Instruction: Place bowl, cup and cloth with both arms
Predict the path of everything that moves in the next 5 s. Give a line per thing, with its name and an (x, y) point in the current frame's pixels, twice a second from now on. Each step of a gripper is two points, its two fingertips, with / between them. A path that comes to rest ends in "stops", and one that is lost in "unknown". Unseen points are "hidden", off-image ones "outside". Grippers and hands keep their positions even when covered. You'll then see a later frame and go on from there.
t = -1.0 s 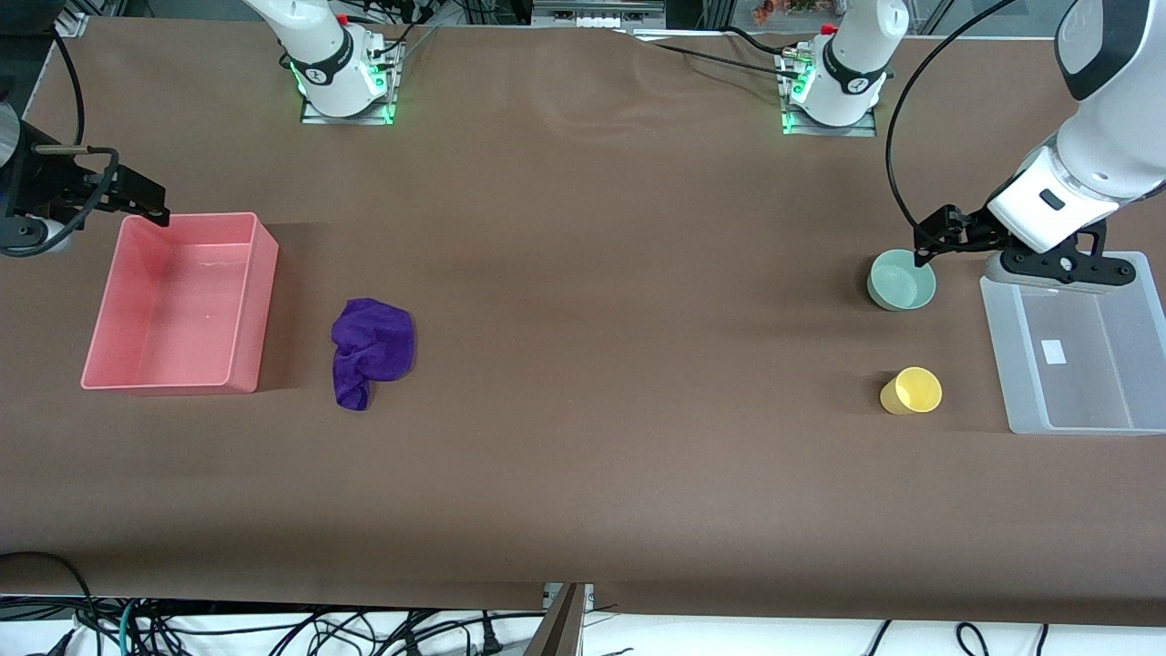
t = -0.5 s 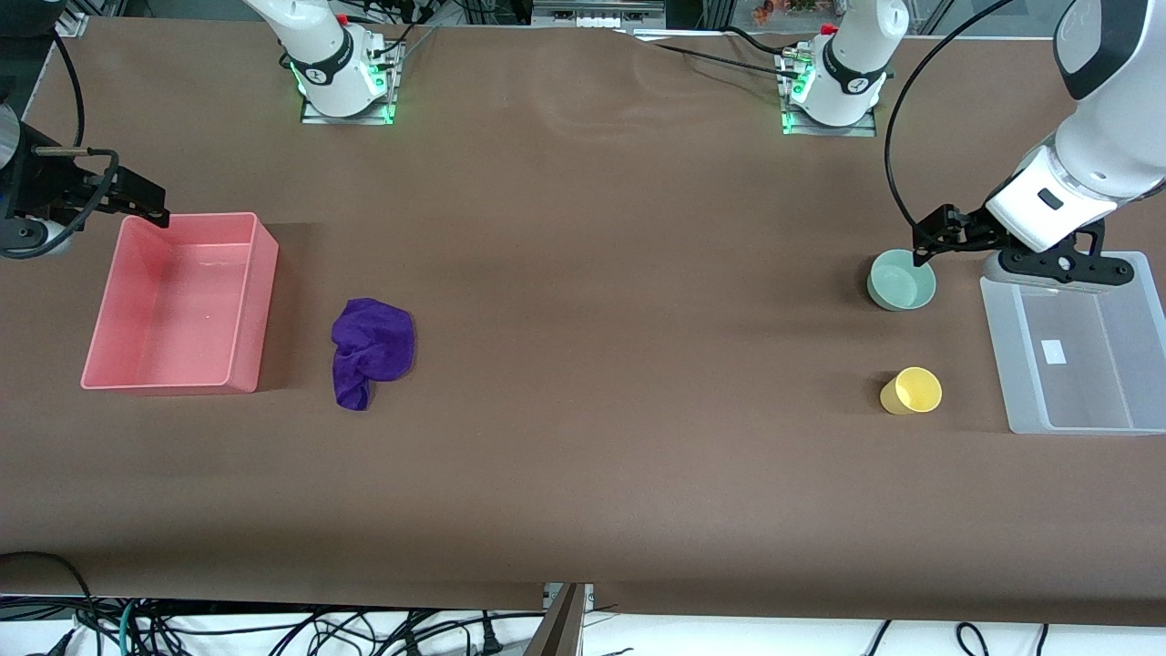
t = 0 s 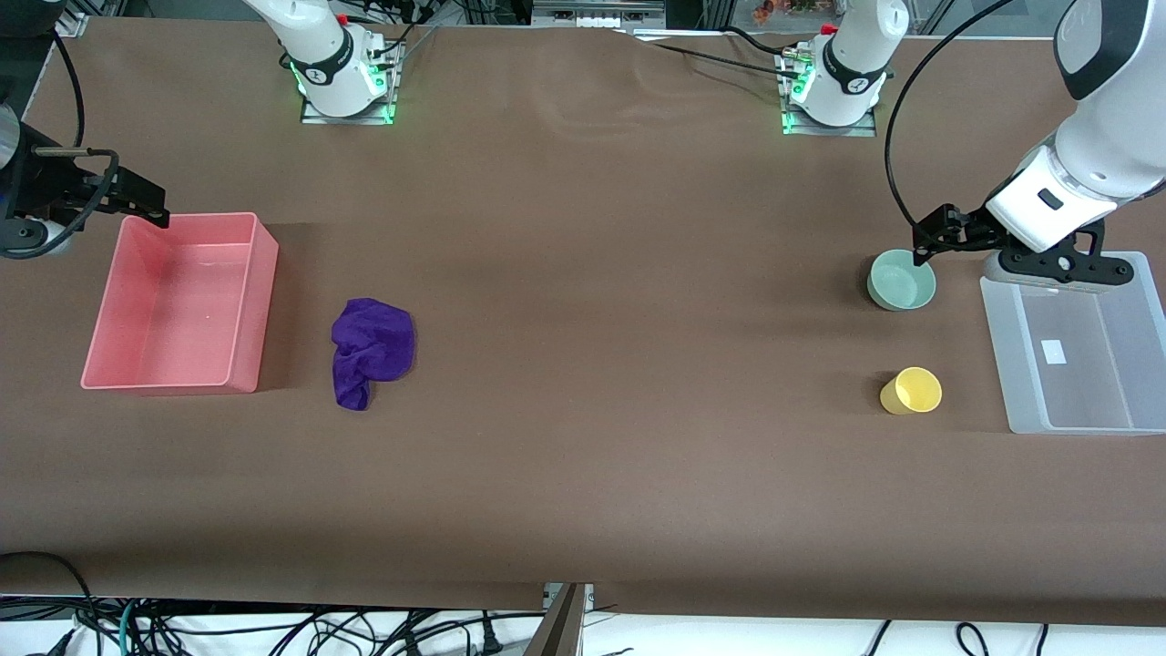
purple cloth: (372, 348) (372, 348) (372, 348) (372, 348) (372, 348) (372, 348) (372, 348) (373, 348) (354, 342) (284, 318) (216, 296)
green bowl: (900, 281) (900, 281) (900, 281) (900, 281) (900, 281) (900, 281) (900, 281) (905, 282) (929, 286) (1001, 298) (1065, 311)
robot's left gripper: (918, 259)/(986, 267) (919, 257)/(987, 265) (919, 257)/(987, 265) (919, 256)/(986, 264) (917, 236)/(980, 245) (925, 278)/(972, 306) (905, 289)/(941, 322) (906, 302)/(918, 315) (944, 303)/(945, 304) (1066, 319)/(1067, 320) (1087, 338)/(1089, 340)
robot's right gripper: (86, 224)/(163, 221) (87, 225)/(164, 222) (93, 231)/(169, 228) (154, 291)/(220, 286) (252, 340)/(305, 333) (296, 346)/(344, 338) (310, 356)/(357, 347) (328, 360)/(375, 351) (344, 358)/(384, 351) (345, 357)/(351, 355) (185, 286)/(191, 285)

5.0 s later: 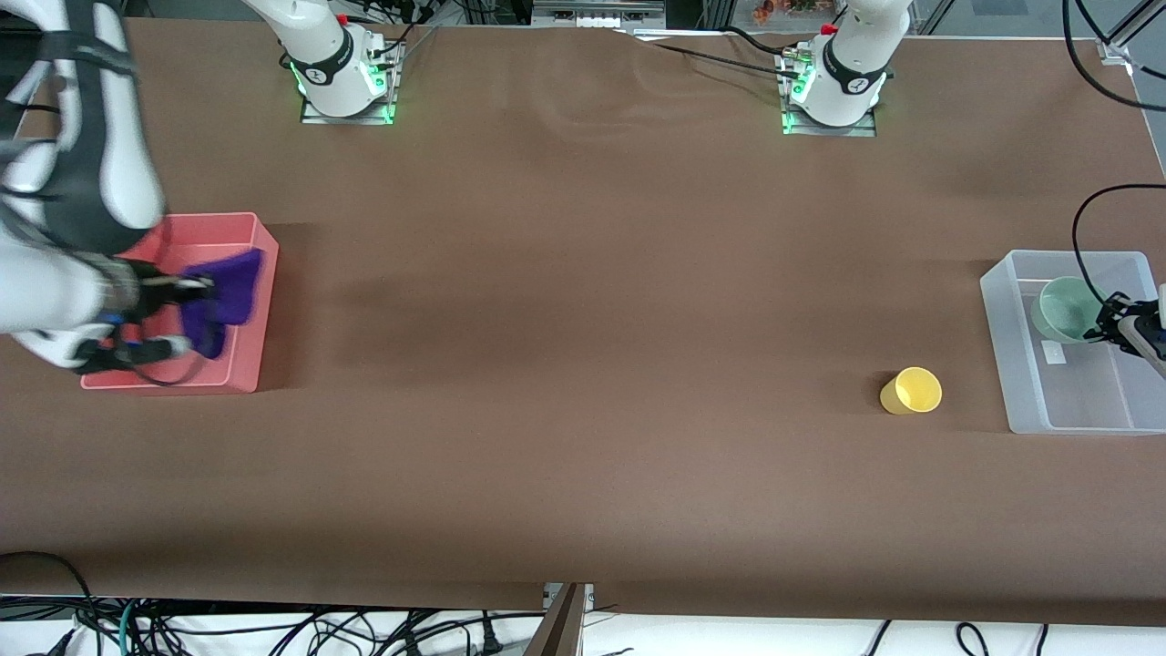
purple cloth: (220, 297) (174, 285) (178, 290) (194, 299) (208, 308) stops
yellow cup: (911, 392) (911, 392) (911, 392) (911, 392) (912, 391) (935, 385) (1007, 357) (1082, 324) (1074, 324) stops
robot's left gripper: (1088, 336)/(1090, 337) (1085, 344)/(1098, 357) (1070, 337)/(1116, 375) (951, 356)/(999, 380) (923, 391)/(961, 406) (933, 399)/(935, 400) (1017, 362)/(1019, 363) (1114, 335)/(1117, 336) (1087, 327)/(1103, 337) (1075, 313)/(1125, 345) (987, 302)/(1045, 325)
robot's right gripper: (203, 291)/(208, 290) (144, 277)/(149, 276) (163, 290)/(183, 285) (81, 283)/(141, 261) outside/(72, 233) (68, 227)/(146, 223) (81, 225)/(156, 225) stops

